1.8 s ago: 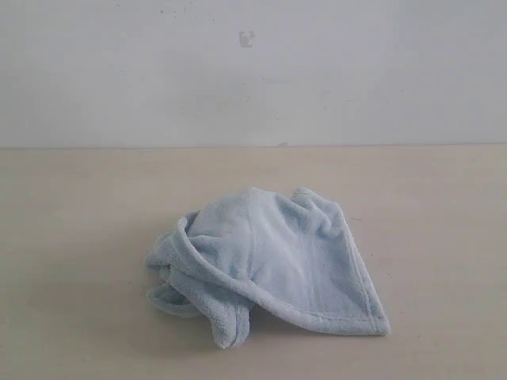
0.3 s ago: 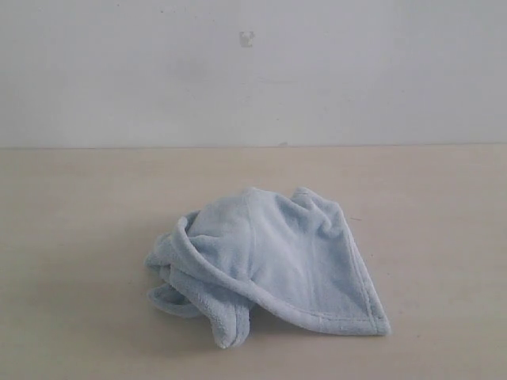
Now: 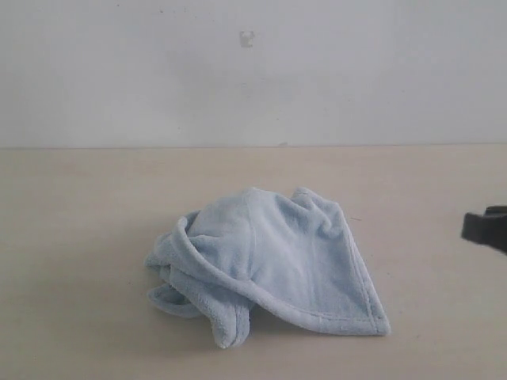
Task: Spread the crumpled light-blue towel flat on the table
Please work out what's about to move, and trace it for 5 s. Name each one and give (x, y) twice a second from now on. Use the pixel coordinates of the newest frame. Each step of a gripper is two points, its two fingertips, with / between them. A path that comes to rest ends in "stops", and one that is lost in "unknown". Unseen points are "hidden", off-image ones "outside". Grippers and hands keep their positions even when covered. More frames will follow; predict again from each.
light-blue towel: (265, 265) (265, 265) (265, 265) (265, 265) (265, 265) (310, 278) (366, 293) (368, 309) (349, 318) stops
robot's right gripper: (490, 215)/(490, 215) (416, 300)/(416, 300) (389, 309)/(396, 306) (370, 322)/(393, 313) (377, 322)/(381, 320) (355, 222)/(356, 222) outside outside outside outside outside

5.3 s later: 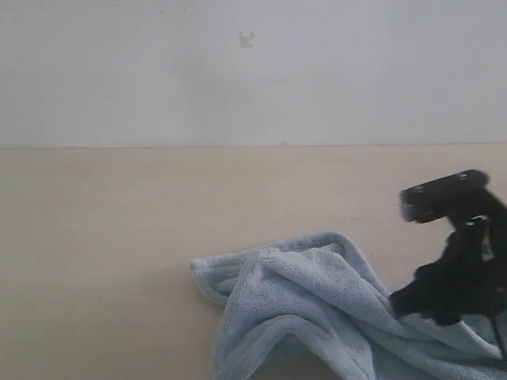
light-blue towel: (349, 318) (349, 318) (351, 300) (358, 284) (382, 280) (372, 287) (372, 287) (372, 285) (370, 277) (375, 271) (373, 278)
robot's right gripper: (417, 312)/(457, 297) (318, 347)/(344, 310) (317, 333)/(324, 323) (367, 195)/(367, 194) (434, 202)/(478, 186) (436, 258)/(483, 243) (446, 348)/(491, 331) outside (471, 314)/(472, 313) (487, 249)/(488, 249) (472, 252)/(473, 251)

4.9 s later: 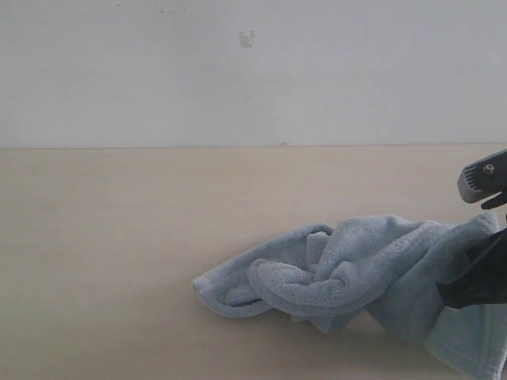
light-blue towel: (375, 280) (364, 268) (371, 275) (375, 282) (376, 285) (376, 285) (366, 277) (250, 285) (253, 306) stops
robot's left gripper: outside outside (11, 136)/(14, 137) (240, 302)/(240, 305) (223, 275)/(228, 320) (206, 291)/(209, 311) (181, 208)/(183, 211) (11, 174)/(15, 176) (20, 180)/(83, 210) (38, 290)/(41, 292) (47, 340)/(60, 356)
robot's right gripper: (476, 255)/(478, 254) (444, 224)/(445, 223) (453, 232)/(455, 232) outside outside outside outside outside (496, 314)/outside (474, 290)/(504, 276) (475, 293)/outside

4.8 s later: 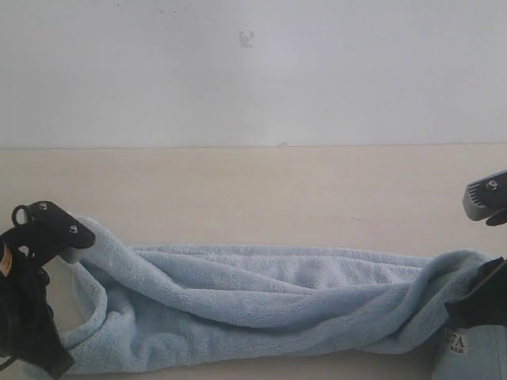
light-blue towel: (257, 306) (257, 306) (254, 302) (247, 312) (246, 318) (246, 319) (246, 319) (246, 319) (248, 311) (261, 297) (253, 172)
robot's left gripper: (37, 345)/(40, 348) (55, 335)/(76, 365) (48, 301)/(51, 303) outside outside outside outside outside outside (46, 243)/(49, 245) outside
robot's right gripper: (474, 290)/(505, 279) (475, 293)/(505, 281) (474, 292)/(505, 281) (475, 290)/(505, 277) (477, 339)/outside (449, 356)/(475, 340) outside/(488, 362) outside (471, 346)/(473, 344) outside outside

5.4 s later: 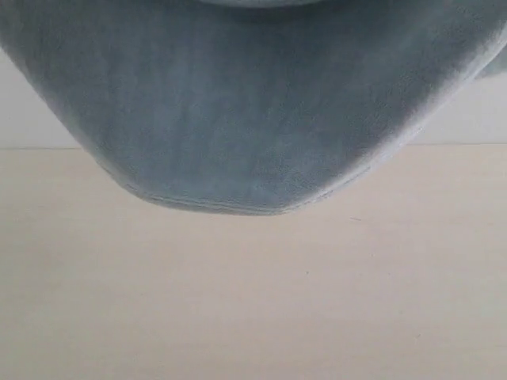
light-blue towel: (246, 71) (259, 270) (247, 313) (257, 321) (257, 321) (257, 321) (257, 321) (257, 321) (266, 319) stops
robot's left gripper: outside outside outside outside/(21, 277) (46, 255)/(50, 256) (80, 291)/(83, 292) (86, 284)/(89, 285) (92, 274)/(95, 275) (92, 244)/(94, 245) (109, 292)/(112, 293) (99, 343)/(102, 344)
robot's right gripper: outside outside outside outside outside outside (427, 221)/(430, 221) (422, 242)/(425, 242) outside (492, 228)/(496, 229) (403, 306)/(406, 306)

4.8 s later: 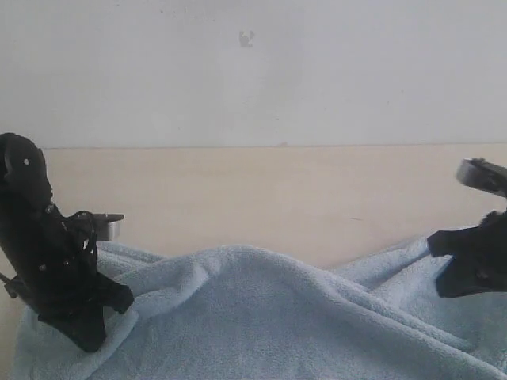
light-blue towel: (268, 318) (268, 318) (268, 318) (263, 315) (261, 313) (261, 313) (261, 313) (263, 313) (270, 307) (277, 299) (277, 299)
robot's left gripper: (97, 348)/(100, 349) (115, 261)/(118, 262) (93, 261)/(95, 262) (89, 250)/(92, 250) (59, 233)/(61, 233) (161, 231)/(163, 231) (244, 288)/(246, 288) (246, 283)/(248, 283) (252, 280)/(254, 279) (256, 277)/(258, 276) (258, 279)/(260, 279)
robot's right gripper: (439, 290)/(442, 290) (383, 297)/(386, 297) (357, 309)/(360, 309) (333, 301)/(336, 301) (327, 309)/(328, 309) (455, 229)/(455, 229) (483, 250)/(484, 250) (479, 255)/(479, 255) outside outside (418, 346)/(418, 346)

